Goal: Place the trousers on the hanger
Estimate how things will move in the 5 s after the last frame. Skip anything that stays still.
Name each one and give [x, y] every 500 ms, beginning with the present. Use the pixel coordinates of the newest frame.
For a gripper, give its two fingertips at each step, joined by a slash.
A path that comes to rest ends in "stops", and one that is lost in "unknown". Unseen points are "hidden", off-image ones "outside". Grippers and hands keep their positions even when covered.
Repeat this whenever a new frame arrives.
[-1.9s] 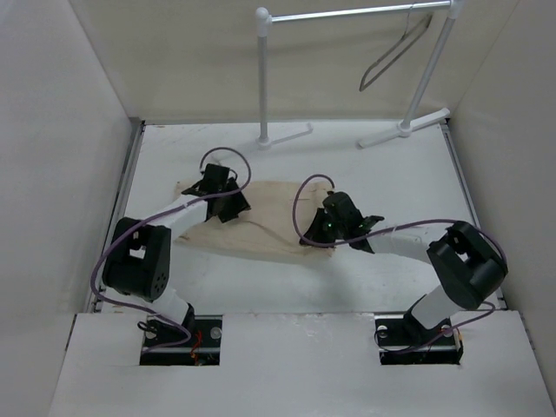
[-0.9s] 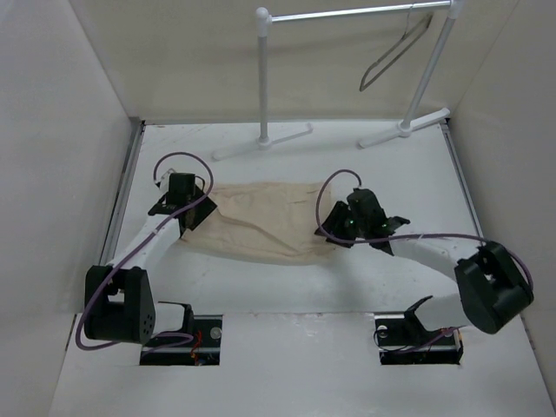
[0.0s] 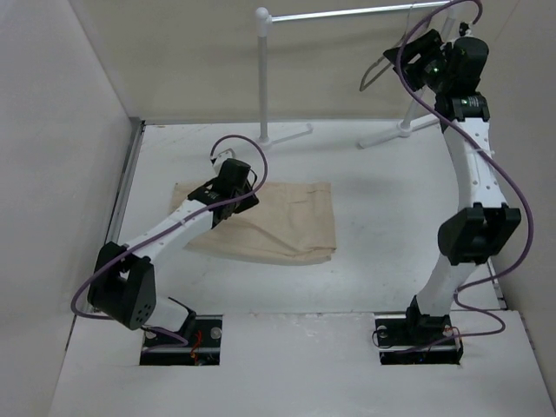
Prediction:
grey wire hanger: [396, 50] [395, 49] [393, 49] [389, 50] [387, 51] [384, 49] [382, 47] [382, 49] [374, 70] [365, 101] [352, 147]
robot's left gripper: [249, 201]/[255, 198] [256, 206]/[262, 204] [256, 205]/[262, 203] [256, 203]/[262, 201] [265, 182]/[273, 179] [283, 176]/[292, 174] [283, 177]/[292, 175] [286, 180]/[295, 178] [291, 178]/[300, 176] [301, 153]/[312, 150] [326, 169]/[340, 164]
robot's right gripper: [386, 52]/[394, 66] [374, 54]/[379, 66] [359, 60]/[361, 66] [359, 54]/[360, 58] [360, 71]/[361, 74] [358, 67]/[359, 69] [357, 73]/[357, 74] [360, 66]/[359, 67] [355, 80]/[355, 82] [347, 125]/[346, 127] [328, 175]/[329, 176]

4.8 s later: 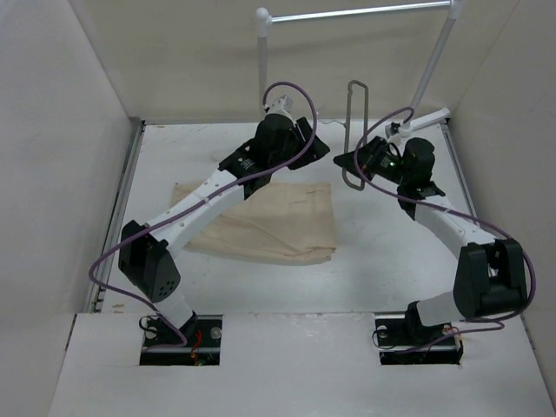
grey wire hanger: [355, 135] [348, 163] [346, 179] [348, 189] [344, 206] [342, 211] [346, 206] [347, 202] [346, 203] [348, 217] [344, 225]
robot's left gripper: [315, 155]/[328, 149] [333, 172]/[344, 168] [340, 175]/[346, 174] [348, 187]/[350, 186] [341, 205]/[344, 204] [342, 208]/[344, 207] [346, 207]/[350, 205] [331, 222]/[343, 218] [334, 232]/[338, 232] [342, 243]/[345, 243] [344, 253]/[347, 253]
robot's right gripper: [335, 158]/[335, 159] [327, 192]/[328, 193] [326, 202]/[327, 203] [328, 208]/[329, 209] [345, 222]/[347, 226] [344, 227]/[356, 238] [340, 225]/[341, 226] [344, 217]/[345, 218] [343, 220]/[344, 221] [344, 218]/[353, 228] [358, 229]/[359, 230]

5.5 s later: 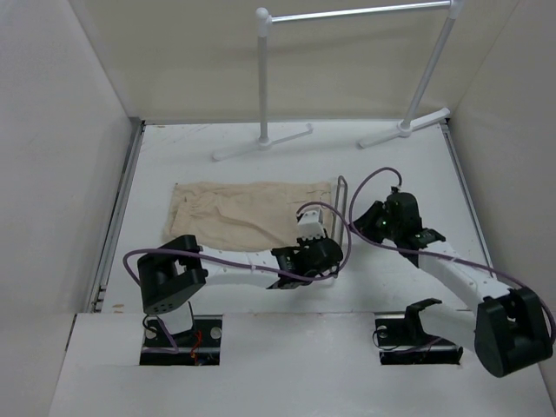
beige trousers: [256, 221] [256, 221] [256, 221] [256, 221] [254, 221] [257, 221] [267, 223] [273, 226] [272, 229] [269, 231] [272, 242]
grey wire hanger: [337, 227] [332, 225] [330, 224] [330, 224] [327, 224] [314, 220] [295, 219] [279, 219] [270, 219] [265, 220] [271, 220]
robot's left gripper: [331, 250]/[334, 250] [329, 247]/[332, 247] [332, 252]/[334, 251] [330, 252]/[333, 251] [328, 253]/[330, 252] [316, 248]/[319, 247] [285, 245]/[288, 244] [275, 244]/[278, 243] [260, 245]/[264, 244] [267, 244]/[270, 243] [271, 221]/[274, 221]
robot's right gripper: [348, 226]/[350, 228] [330, 223]/[335, 227] [331, 217]/[335, 220] [326, 221]/[336, 226] [322, 221]/[330, 226] [333, 215]/[333, 215] [353, 213]/[353, 213] [355, 222]/[355, 222] [358, 229]/[358, 229] [359, 215]/[371, 229] [307, 194]/[316, 200]

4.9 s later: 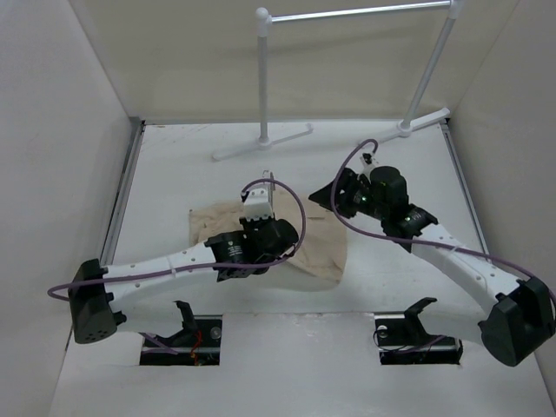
beige trousers: [271, 240] [276, 251] [280, 260] [281, 215] [305, 166] [338, 125] [357, 96] [370, 89] [380, 90] [380, 93] [381, 94]
grey wire hanger: [270, 220] [277, 221] [282, 221] [287, 181] [307, 137] [339, 93] [361, 62] [376, 52] [389, 49] stops
robot's left gripper: [270, 225]/[273, 225] [273, 209]/[276, 209] [275, 215]/[278, 216] [264, 208]/[282, 206] [236, 181]/[256, 173] [243, 178]/[263, 170] [249, 188]/[270, 181] [253, 190]/[274, 181] [253, 190]/[274, 182] [249, 189]/[278, 177] [241, 180]/[268, 167]
robot's right gripper: [311, 195]/[320, 201] [283, 188]/[292, 197] [272, 199]/[275, 203] [277, 179]/[278, 182] [298, 142]/[299, 144] [337, 86]/[338, 88] [358, 52]/[358, 54] [378, 32]/[378, 35] [384, 41]/[383, 43] [387, 28]/[385, 49] [391, 35]/[392, 63]

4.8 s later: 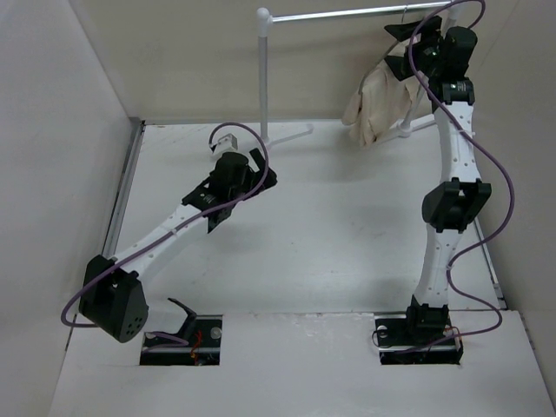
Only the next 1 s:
robot's left gripper: [246, 186]/[274, 174] [240, 179]/[268, 166] [245, 174]/[275, 162]
robot's right gripper: [387, 29]/[386, 56] [399, 35]/[402, 63] [409, 127]/[409, 128]

